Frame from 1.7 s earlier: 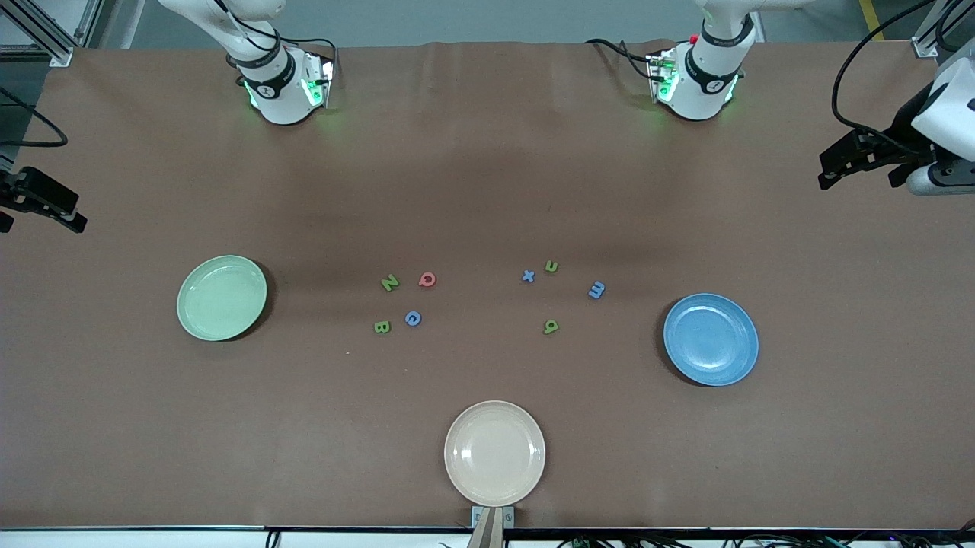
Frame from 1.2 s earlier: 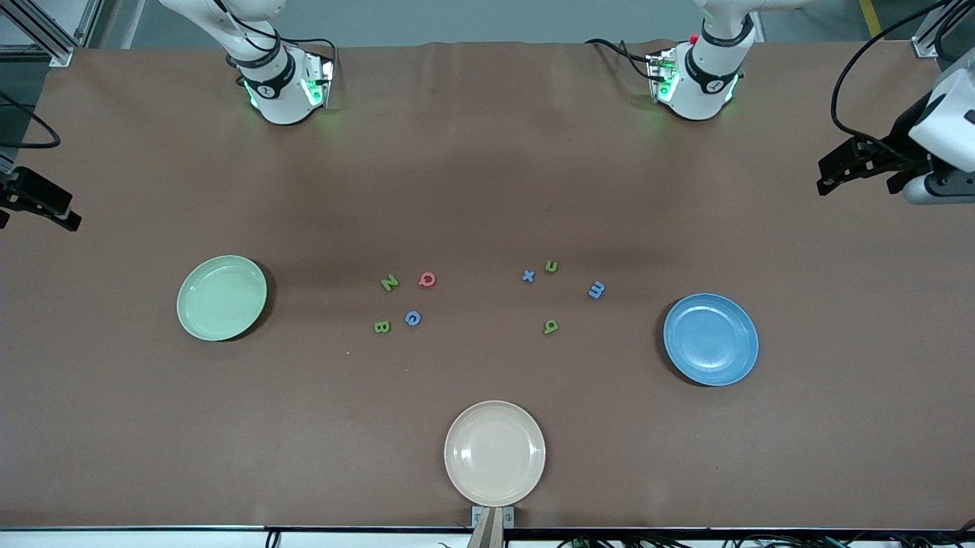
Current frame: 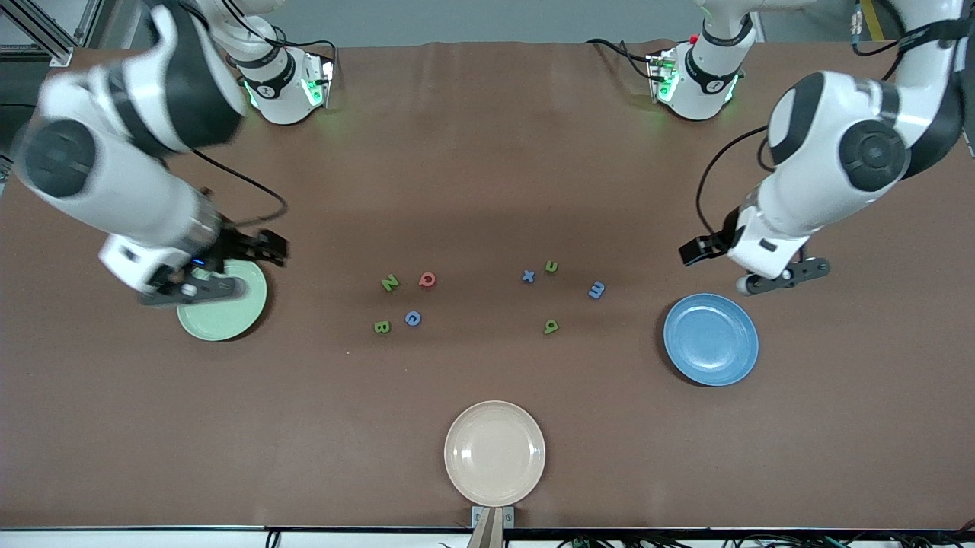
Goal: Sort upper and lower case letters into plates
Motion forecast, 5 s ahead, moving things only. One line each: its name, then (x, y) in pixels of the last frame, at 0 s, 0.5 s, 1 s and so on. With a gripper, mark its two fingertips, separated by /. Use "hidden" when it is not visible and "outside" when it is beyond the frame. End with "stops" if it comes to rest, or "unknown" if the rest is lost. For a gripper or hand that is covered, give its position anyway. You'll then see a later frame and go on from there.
green letter B: (381, 327) (381, 327) (381, 327) (381, 327) (381, 327) (381, 327) (381, 327) (346, 318) (299, 306) (190, 281) (202, 277)
blue letter m: (597, 289) hidden hidden hidden hidden hidden hidden hidden hidden hidden (727, 358)
robot's left gripper: (688, 262)/(734, 249) (627, 285)/(663, 263) (599, 295)/(630, 269) (589, 301)/(614, 272) (590, 302)/(611, 273) (589, 302)/(606, 276) (592, 299)/(601, 286) (610, 319)/(619, 306) (681, 346)/(693, 334) (741, 354)/(753, 343) (732, 357)/(749, 343)
robot's right gripper: (226, 268)/(280, 261) (329, 312)/(371, 306) (360, 325)/(400, 318) (361, 324)/(398, 318) (368, 324)/(396, 319) (370, 326)/(396, 322) (376, 328)/(391, 325) (372, 328)/(387, 326) (291, 307)/(307, 303) (186, 284)/(201, 278) (199, 280)/(213, 276)

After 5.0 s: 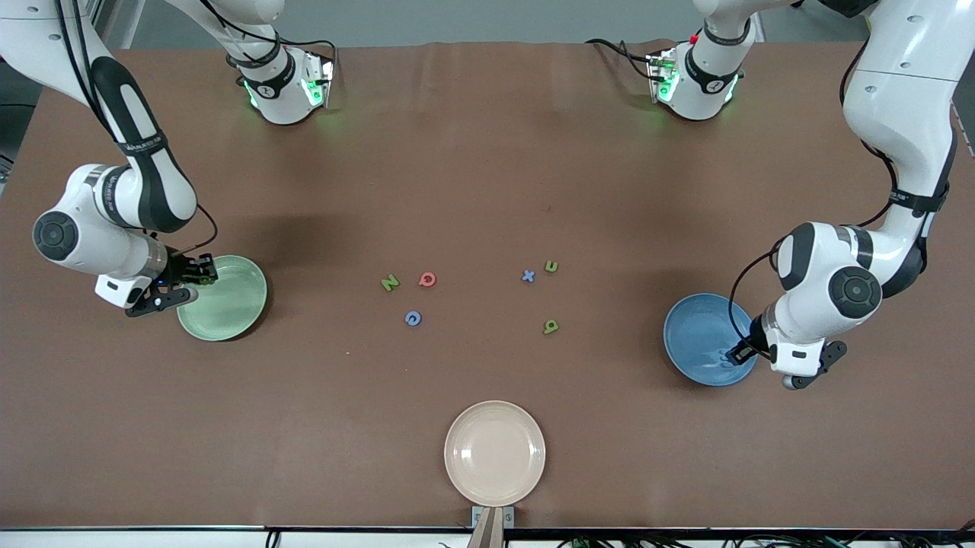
green letter B: (203, 277) (215, 276) (225, 276) stops
robot's left gripper: (732, 357)/(749, 343) (696, 365)/(727, 341) (616, 358)/(650, 337) (568, 352)/(598, 328) (543, 345)/(570, 318) (539, 341)/(561, 316) (541, 340)/(558, 320) (547, 338)/(558, 326) (608, 355)/(621, 343) (689, 344)/(704, 335) (710, 337)/(725, 328)
robot's right gripper: (200, 281)/(214, 276) (213, 280)/(226, 276) (220, 279)/(234, 274) (219, 280)/(242, 274) (253, 269)/(294, 267) (318, 262)/(355, 276) (385, 260)/(411, 285) (380, 265)/(405, 291) (379, 266)/(403, 291) (384, 272)/(401, 290) (385, 276)/(396, 286)

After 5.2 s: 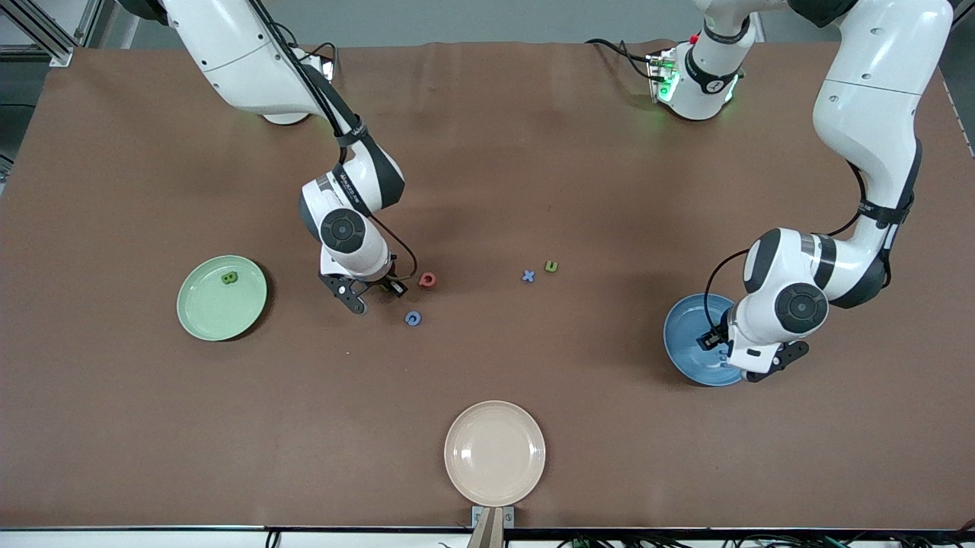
green letter N: (390, 282) (373, 283) (286, 283) (242, 288) (235, 296) (240, 299) stops
robot's left gripper: (707, 339)/(732, 324) (672, 345)/(706, 323) (608, 324)/(633, 293) (584, 299)/(598, 263) (562, 284)/(572, 250) (553, 277)/(562, 246) (549, 275)/(558, 248) (549, 275)/(557, 252) (550, 274)/(554, 265) (590, 310)/(595, 300) (677, 341)/(685, 332)
robot's right gripper: (385, 276)/(395, 286) (370, 280)/(381, 288) (290, 276)/(305, 281) (207, 291)/(222, 290) (227, 298)/(242, 297) (233, 299)/(247, 297) (237, 285)/(275, 286) (334, 260)/(373, 270) (392, 265)/(428, 277) (409, 272)/(444, 283) (416, 273)/(442, 281)

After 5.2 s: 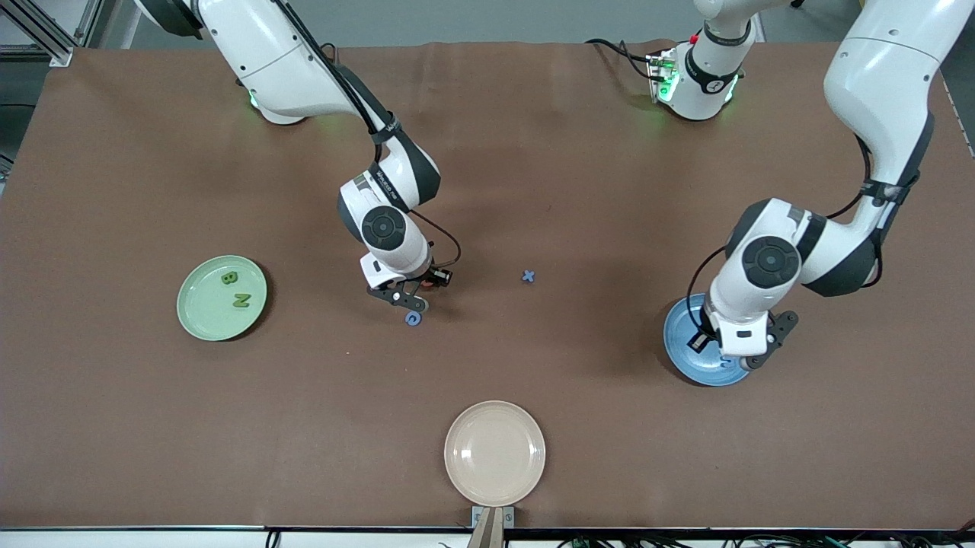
red letter Q: (427, 280) (427, 280) (427, 280) hidden (239, 285) (207, 295) (207, 300) stops
robot's left gripper: (699, 342)/(707, 333) (693, 334)/(702, 324) (681, 347)/(704, 320) (605, 327)/(633, 298) (557, 300)/(577, 268) (538, 296)/(550, 262) (531, 291)/(541, 256) (527, 291)/(538, 257) (525, 287)/(534, 262) (528, 285)/(531, 275) (576, 328)/(581, 318)
robot's right gripper: (419, 275)/(439, 281) (423, 276)/(436, 280) (420, 273)/(434, 278) (352, 261)/(368, 264) (226, 284)/(243, 282) (200, 291)/(215, 288) (203, 304)/(218, 301) (203, 304)/(218, 301) (193, 301)/(225, 295) (242, 286)/(283, 290) (320, 280)/(356, 298)

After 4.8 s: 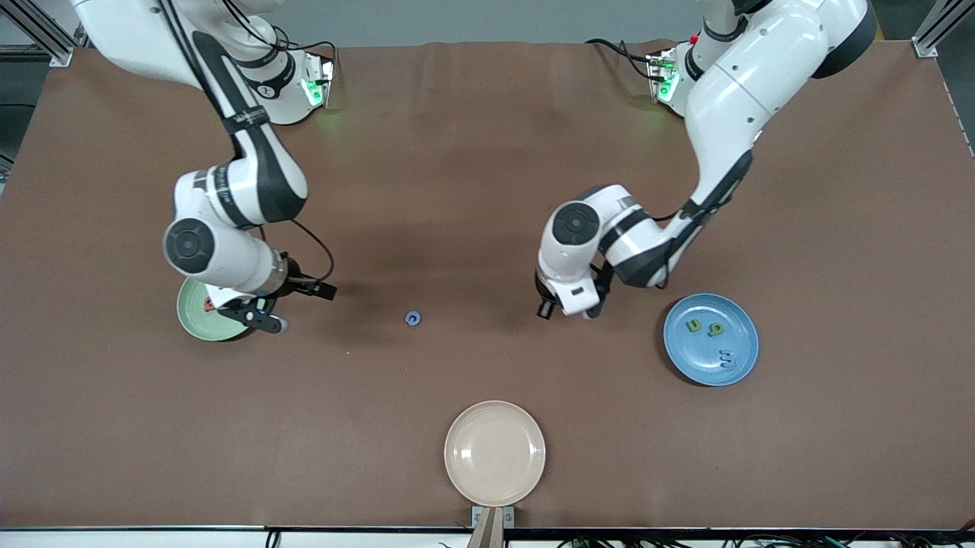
robot's left gripper: (547, 308)/(551, 298) (635, 350)/(642, 341) (693, 353)/(701, 344) (706, 354)/(721, 336) (713, 373)/(747, 346) (755, 366)/(801, 345) (811, 298)/(872, 285) (837, 238)/(902, 232) (858, 215)/(925, 211) (857, 197)/(925, 198) (861, 194)/(929, 195)
robot's right gripper: (292, 280)/(330, 293) (363, 285)/(395, 307) (391, 301)/(420, 324) (399, 305)/(422, 323) (402, 307)/(421, 321) (408, 311)/(419, 320) (384, 307)/(396, 315) (256, 287)/(272, 291) (187, 295)/(202, 295) (202, 311)/(217, 310) (209, 317)/(223, 317)

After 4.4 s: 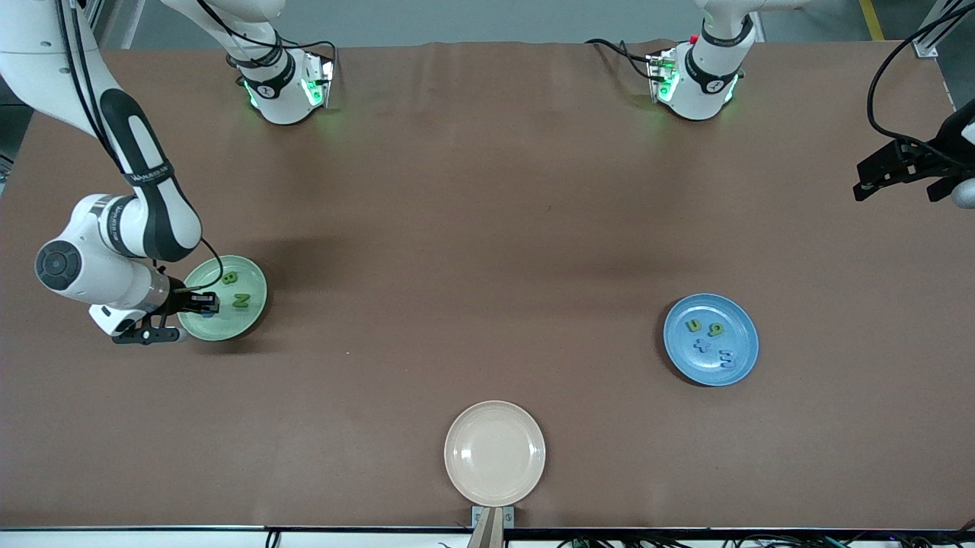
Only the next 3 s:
robot's left gripper: (856, 198)/(924, 197) (864, 195)/(932, 195) (823, 191)/(890, 193) (824, 189)/(891, 190) (825, 189)/(892, 190) stops
robot's right gripper: (201, 309)/(215, 309) (209, 317)/(223, 316) (200, 313)/(230, 311) (141, 269)/(187, 270) (40, 198)/(102, 199) (7, 198)/(74, 201) (8, 200)/(75, 203)

